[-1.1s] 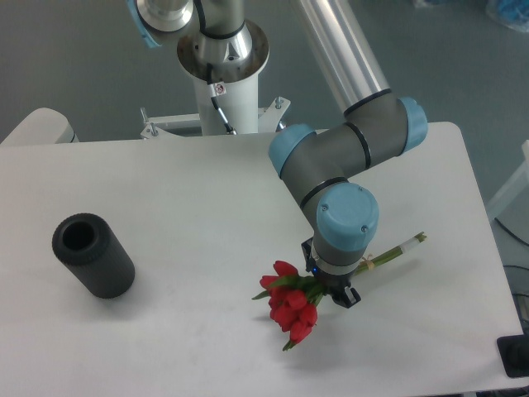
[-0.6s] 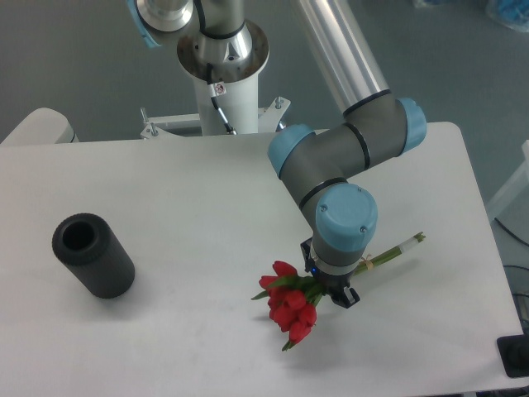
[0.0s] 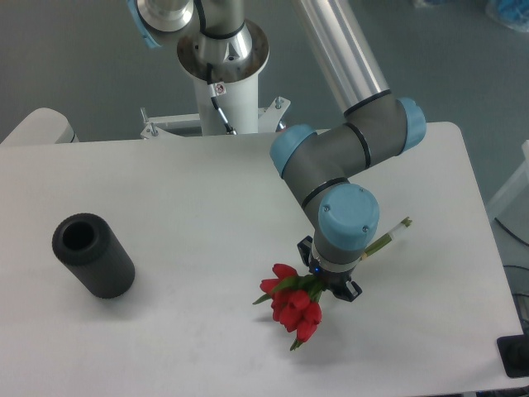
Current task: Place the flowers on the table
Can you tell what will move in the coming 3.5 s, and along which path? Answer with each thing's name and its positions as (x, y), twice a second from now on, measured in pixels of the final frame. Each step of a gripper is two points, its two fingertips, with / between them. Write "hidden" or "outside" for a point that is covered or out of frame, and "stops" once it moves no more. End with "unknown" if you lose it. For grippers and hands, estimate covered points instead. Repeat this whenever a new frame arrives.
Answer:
bouquet of red tulips: (321, 286) (322, 278) (301, 283) (290, 294) (287, 300) stops
gripper: (324, 284)/(323, 283) (326, 276)/(325, 275) (308, 273)/(306, 273) (287, 283)/(285, 281) (314, 295)/(275, 273) (329, 301)/(291, 274) (360, 301)/(328, 266) (376, 302)/(352, 262)

